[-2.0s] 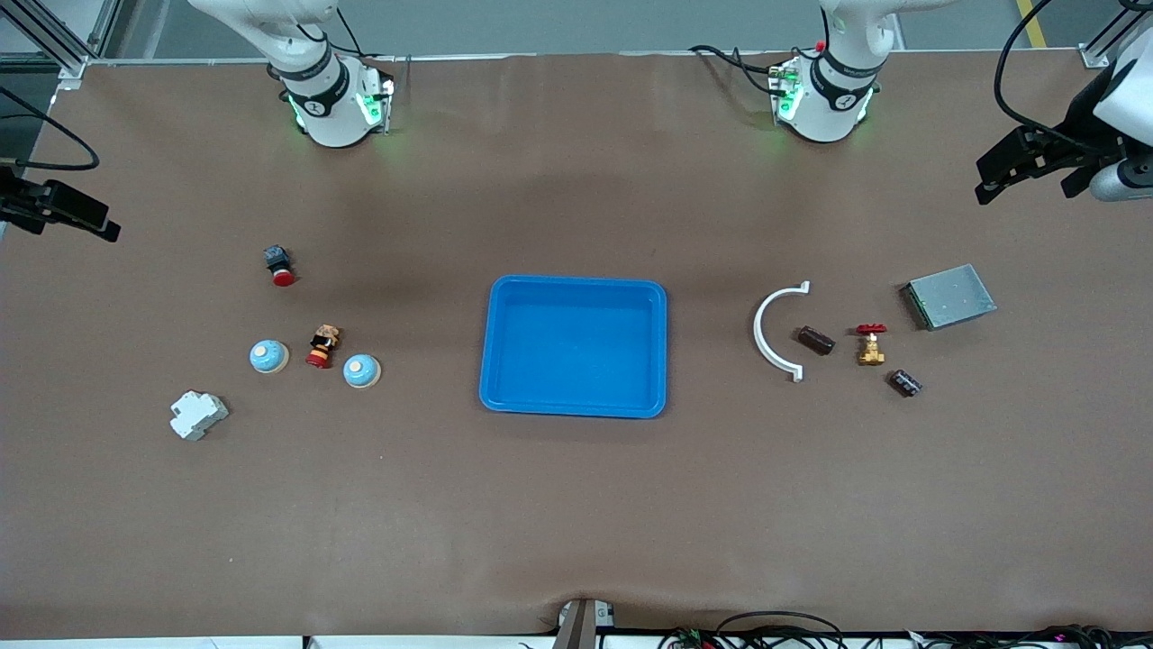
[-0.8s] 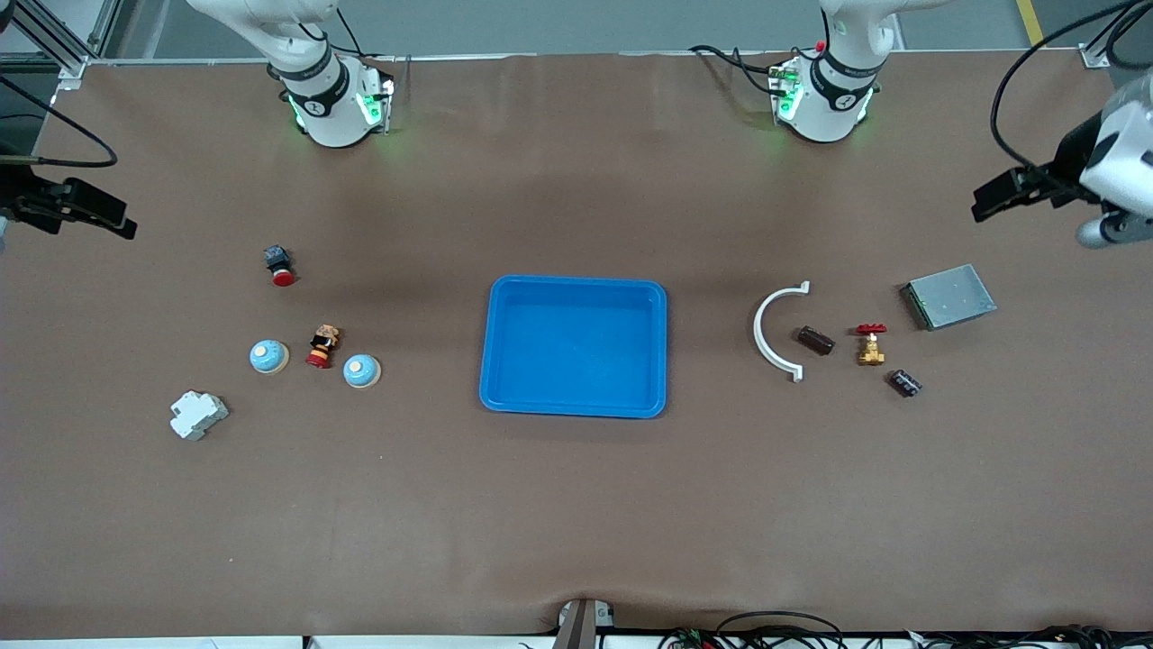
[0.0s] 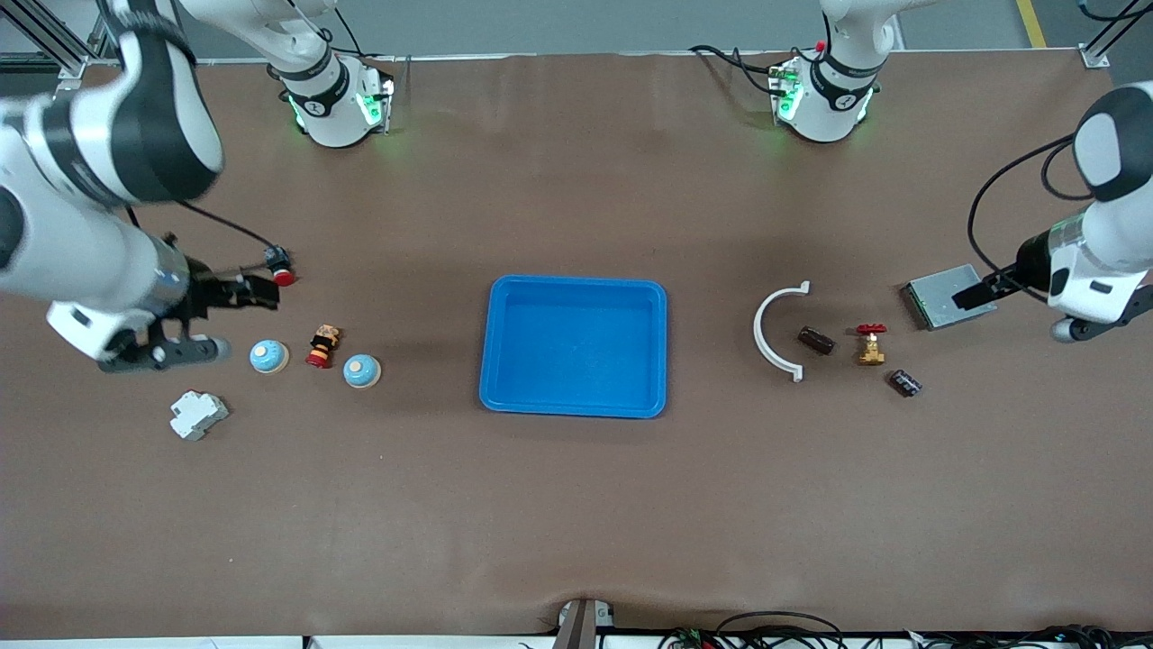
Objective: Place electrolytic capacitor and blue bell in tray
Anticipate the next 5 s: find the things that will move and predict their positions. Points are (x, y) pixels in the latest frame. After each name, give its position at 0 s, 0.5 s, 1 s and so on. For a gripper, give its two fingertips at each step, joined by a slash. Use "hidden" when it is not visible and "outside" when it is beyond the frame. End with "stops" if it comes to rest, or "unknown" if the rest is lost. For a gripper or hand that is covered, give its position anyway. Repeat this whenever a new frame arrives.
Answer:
black electrolytic capacitor: (904, 382) (904, 382) (904, 382) (904, 382) (904, 382) (902, 381) (864, 371) (826, 360) (756, 346) (684, 331) (652, 323)
robot's left gripper: (958, 304)/(1006, 279) (931, 357)/(965, 323) (910, 394)/(937, 363) (900, 396)/(924, 368) (896, 394)/(917, 371) (898, 390)/(908, 379) (883, 385)/(892, 373) (841, 368)/(850, 354) (753, 349)/(761, 334) (675, 328)/(682, 312) (646, 318)/(654, 302)
robot's right gripper: (209, 313)/(273, 305) (239, 363)/(297, 357) (275, 399)/(325, 397) (311, 391)/(359, 386) (328, 378)/(375, 372) (332, 375)/(378, 369) stops

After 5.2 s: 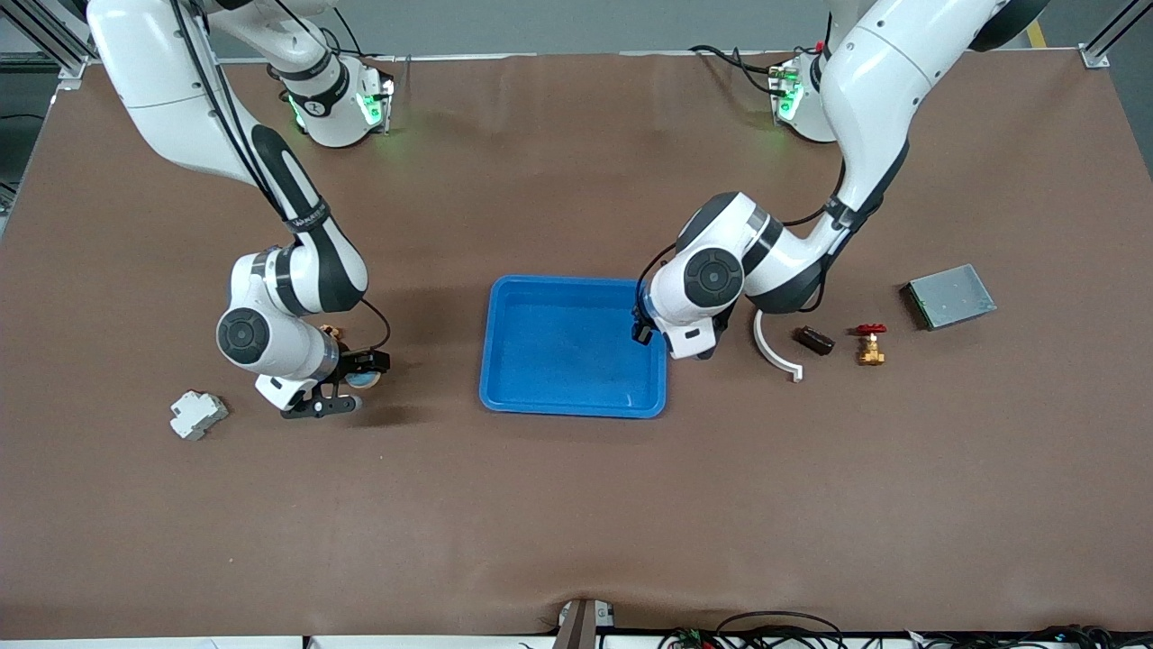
light blue bell: (362, 371) (362, 371) (401, 357) (453, 337) (493, 325) (505, 328) (518, 330) (524, 328) stops
robot's left gripper: (640, 319)/(647, 303) (639, 321)/(646, 306) (634, 324)/(641, 309) (626, 338)/(639, 308) (664, 360)/(681, 313) (764, 356)/(787, 307) (837, 359)/(859, 312) (833, 367)/(850, 325) (816, 363)/(830, 329) (816, 350)/(822, 336) (821, 351)/(827, 338)
robot's right gripper: (337, 374)/(382, 368) (346, 375)/(377, 371) (348, 370)/(379, 366) (408, 336)/(441, 339) (480, 320)/(513, 327) (495, 325)/(526, 332) (500, 324)/(531, 330) (506, 321)/(537, 327) (509, 322)/(539, 328) (512, 322)/(544, 327) (499, 318)/(545, 324)

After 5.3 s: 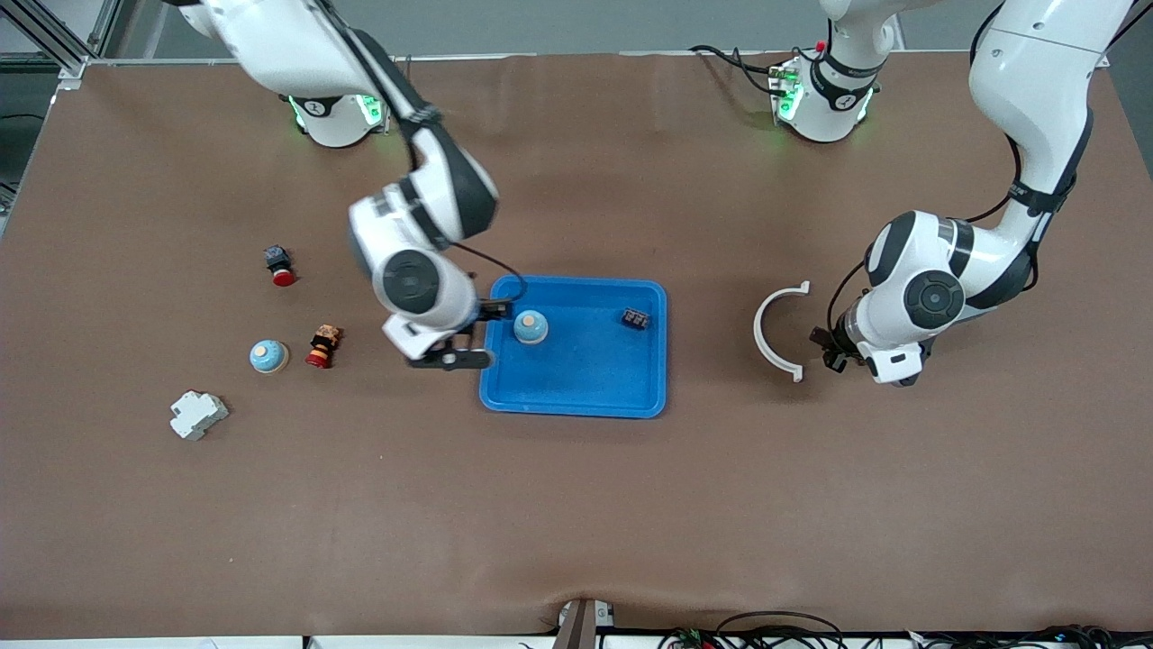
dark brown electrolytic capacitor: (827, 341) (813, 337) (748, 339) (685, 345) (657, 358) (642, 365) stops
robot's left gripper: (829, 349)/(835, 336) (814, 346)/(820, 332) (751, 347)/(757, 332) (682, 352)/(686, 337) (651, 368)/(655, 354) (639, 372)/(643, 359) (639, 381)/(644, 357) (651, 408)/(666, 362) (720, 401)/(754, 358) (818, 400)/(867, 364) (937, 371)/(1000, 343)
robot's right gripper: (444, 314)/(495, 314) (308, 333)/(365, 321) (204, 354)/(258, 334) (197, 369)/(248, 351) (208, 369)/(257, 353) (221, 363)/(268, 347) (230, 364)/(275, 349) (236, 362)/(281, 348) (240, 363)/(283, 349) stops

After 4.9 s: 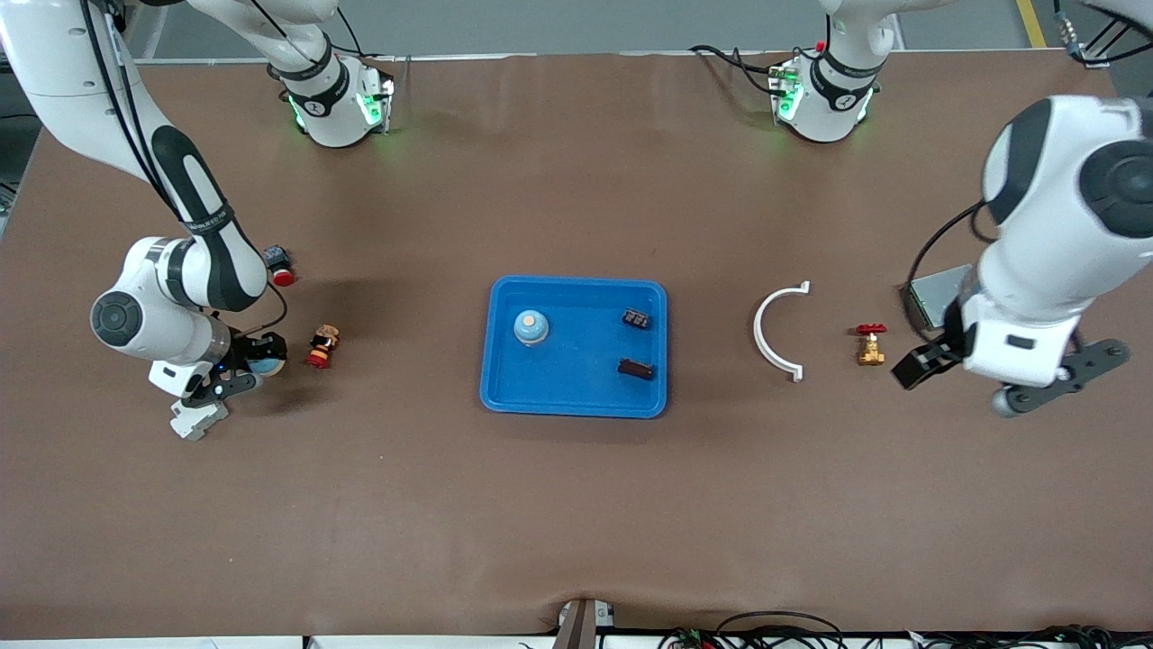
light blue bell: (265, 359) (278, 363) (314, 362) (398, 355) (453, 368) (494, 373) (510, 371) (516, 370) stops
robot's left gripper: (908, 382)/(967, 351) (986, 359)/(1053, 339) (1027, 329)/(1102, 313) (1061, 264)/(1147, 253) (1056, 213)/(1137, 210) (1003, 210)/(1082, 206) (994, 205)/(1073, 201) (996, 204)/(1075, 199) (988, 206)/(1065, 202) stops
robot's right gripper: (249, 366)/(281, 355) (237, 362)/(269, 353) (302, 366)/(339, 363) (381, 354)/(417, 357) (442, 370)/(478, 374) (478, 371)/(512, 375) (496, 369)/(529, 372) (504, 369)/(536, 372) (501, 369)/(541, 373) (488, 357)/(538, 361) (397, 276)/(457, 278)

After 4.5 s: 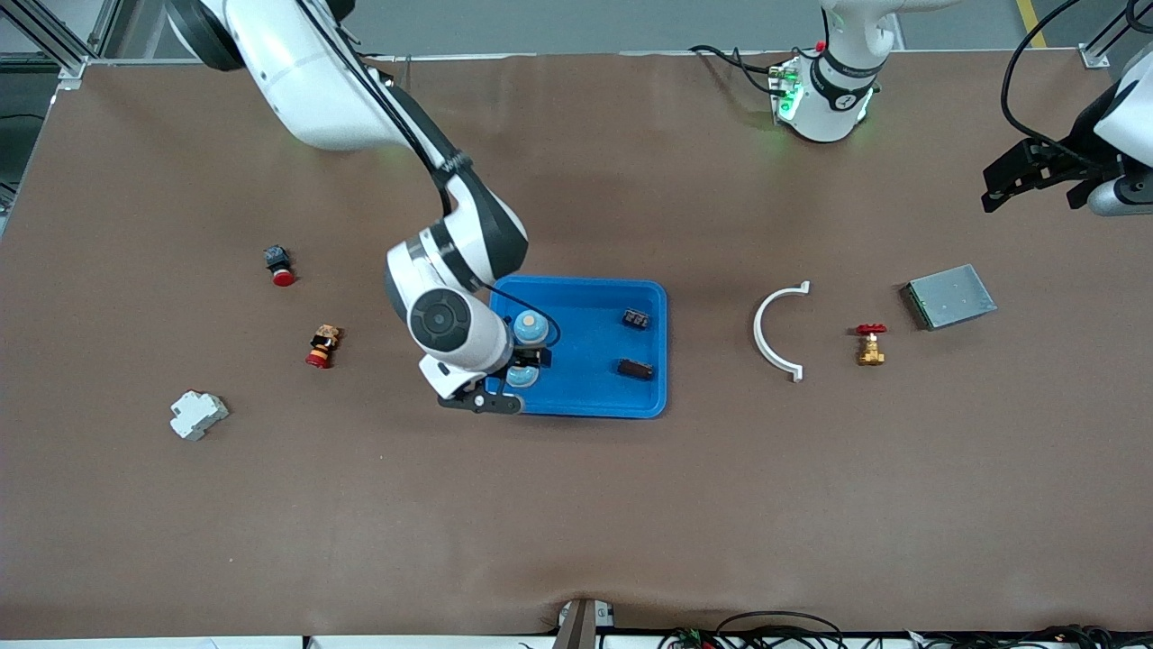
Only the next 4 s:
robot's right gripper: (487, 357)/(537, 360) (395, 275)/(456, 277) (264, 211)/(329, 209) (147, 211)/(208, 213) (57, 233)/(125, 243) (49, 243)/(118, 252) (35, 238)/(105, 244) stops

